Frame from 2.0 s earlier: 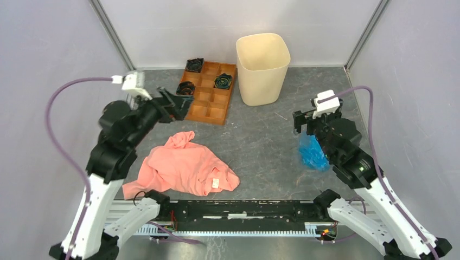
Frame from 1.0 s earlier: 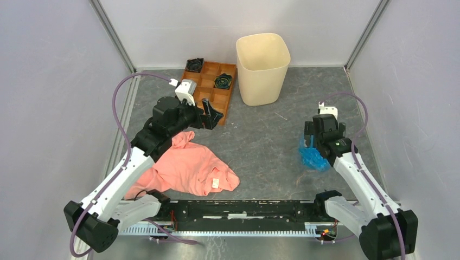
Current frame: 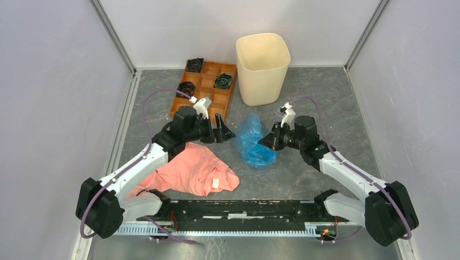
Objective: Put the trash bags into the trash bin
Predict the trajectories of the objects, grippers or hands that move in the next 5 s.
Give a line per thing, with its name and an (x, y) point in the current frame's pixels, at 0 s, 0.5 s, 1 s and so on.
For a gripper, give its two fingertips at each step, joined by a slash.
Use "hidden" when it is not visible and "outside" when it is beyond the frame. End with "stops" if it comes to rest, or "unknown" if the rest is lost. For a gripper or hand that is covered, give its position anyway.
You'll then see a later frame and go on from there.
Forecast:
blue plastic trash bag: (255, 142) (254, 152) (261, 144) (266, 122) (253, 144) (254, 144) (251, 144) (248, 134) (251, 128) stops
robot's left gripper: (220, 135)/(234, 135) (237, 145)/(248, 141) (262, 126)/(262, 126) (258, 135)/(258, 135) (242, 155)/(242, 155) (240, 154)/(240, 154) (238, 154)/(238, 154) (221, 125)/(222, 125) (206, 128)/(220, 125) (221, 148)/(232, 147) (226, 140)/(236, 137)
robot's right gripper: (259, 142)/(259, 142) (252, 164)/(254, 161) (276, 146)/(284, 141) (287, 134)/(296, 130) (266, 146)/(282, 138) (256, 139)/(269, 129) (254, 135)/(254, 134) (270, 115)/(270, 115) (273, 124)/(273, 124) (267, 114)/(267, 114) (267, 111)/(267, 111)

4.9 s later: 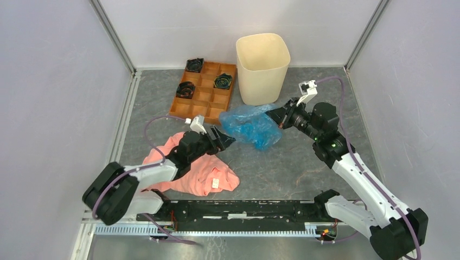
blue plastic trash bag: (252, 126) (256, 127) (259, 134) (264, 60) (247, 136) (257, 109) (249, 126) (242, 125) (236, 138) (242, 136) (246, 135)
robot's left gripper: (223, 142)/(234, 138) (238, 130)/(239, 130) (230, 146)/(230, 146) (189, 74)/(189, 74) (219, 168)/(219, 168) (207, 97)/(207, 97) (217, 150)/(217, 150) (208, 114)/(208, 114) (197, 117)/(197, 117) (188, 127)/(207, 125) (204, 148)/(218, 143)
robot's right gripper: (267, 111)/(267, 111) (270, 115)/(270, 115) (286, 148)/(286, 148) (330, 87)/(330, 87) (273, 164)/(273, 164) (303, 105)/(303, 105) (269, 156)/(269, 156) (274, 133)/(274, 133) (273, 123)/(273, 123) (277, 115)/(277, 115) (276, 115)/(276, 115)

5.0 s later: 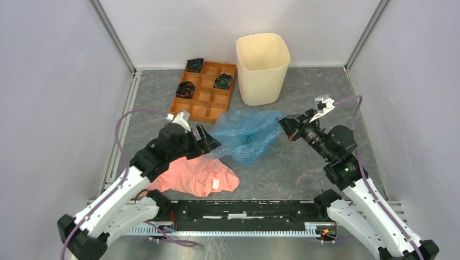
blue plastic trash bag: (246, 135) (242, 134) (221, 134) (227, 132) (232, 131) (229, 133) (226, 134) (225, 135) (224, 136) stops
cream trash bin: (263, 69) (263, 69) (263, 69) (263, 69) (263, 69) (261, 73) (262, 79) (268, 97) (273, 106) stops
robot's left gripper: (205, 149)/(219, 143) (207, 131)/(207, 131) (183, 126)/(183, 126) (190, 132)/(190, 132) (196, 132)/(196, 132) (195, 130)/(195, 130) (189, 122)/(189, 122) (186, 121)/(186, 121) (187, 121)/(187, 121) (188, 123)/(188, 123) (188, 125)/(188, 125)
robot's right gripper: (276, 115)/(276, 115) (276, 120)/(277, 119) (270, 116)/(287, 107) (273, 79)/(296, 76) (278, 52)/(299, 53) (287, 59)/(291, 59) (293, 65)/(293, 65) (303, 94)/(303, 94) (295, 104)/(311, 100) (271, 151)/(283, 146) (262, 154)/(269, 143)

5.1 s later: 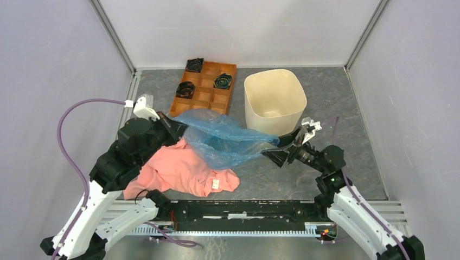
blue plastic trash bag: (222, 139) (206, 125) (226, 97) (262, 74) (275, 59) (271, 66) (259, 74) (258, 77) (256, 81) (255, 88) (252, 92)
robot's left gripper: (187, 123)/(187, 123) (177, 98)/(177, 98) (240, 26)/(240, 26) (249, 10)/(249, 10) (258, 16)/(258, 16) (238, 42)/(238, 42) (224, 47)/(224, 47) (221, 54)/(221, 54) (221, 56)/(221, 56) (235, 61)/(235, 61) (238, 67)/(238, 67)
robot's right gripper: (261, 151)/(267, 141) (240, 133)/(240, 133) (273, 52)/(273, 52) (308, 40)/(308, 40) (312, 28)/(312, 28) (278, 43)/(278, 43) (260, 65)/(272, 59) (314, 54)/(344, 49) (274, 59)/(292, 52) (265, 89)/(275, 85) (243, 106)/(251, 103)

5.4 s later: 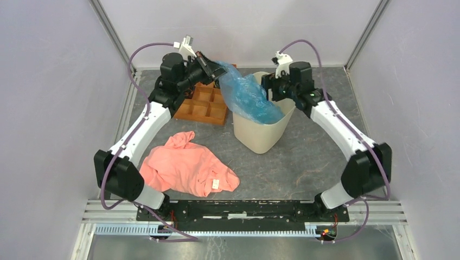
blue plastic trash bag: (249, 96) (250, 97) (254, 88) (255, 90) (259, 95) (259, 98) (255, 97) stops
robot's left gripper: (229, 68)/(229, 68) (226, 71)/(226, 71) (254, 47)/(254, 47) (255, 54)/(255, 54) (242, 71)/(242, 71) (230, 95)/(230, 95) (230, 84)/(230, 84) (227, 81)/(227, 81) stops
robot's right gripper: (256, 95)/(271, 90) (285, 82)/(309, 75) (251, 111)/(262, 98) (265, 102)/(278, 96) (282, 90)/(306, 82) (262, 99)/(281, 86) (259, 102)/(262, 97) (259, 101)/(268, 89) (257, 105)/(266, 90) (268, 102)/(280, 85) (268, 104)/(278, 88)

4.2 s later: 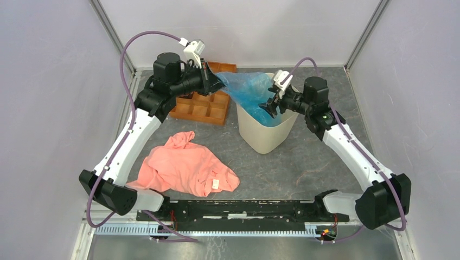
blue plastic trash bag: (253, 96) (254, 97) (255, 97) (263, 96) (268, 97) (267, 97) (267, 94) (267, 94) (265, 95) (269, 99) (273, 102)
robot's left gripper: (227, 83)/(227, 83) (227, 83)/(227, 83) (228, 84)/(228, 84) (245, 87)/(245, 87) (252, 90)/(252, 90) (232, 86)/(237, 86) (238, 99)/(250, 99) (220, 103)/(234, 107) (210, 56)/(225, 51) (266, 90)/(278, 89) (262, 102)/(276, 101)
robot's right gripper: (259, 104)/(268, 89) (266, 103)/(277, 87) (263, 107)/(272, 90) (273, 85)/(273, 85) (281, 85)/(281, 85) (281, 82)/(281, 82) (277, 74)/(277, 74) (285, 72)/(285, 72) (285, 71)/(285, 71) (280, 71)/(280, 71) (282, 78)/(282, 78)

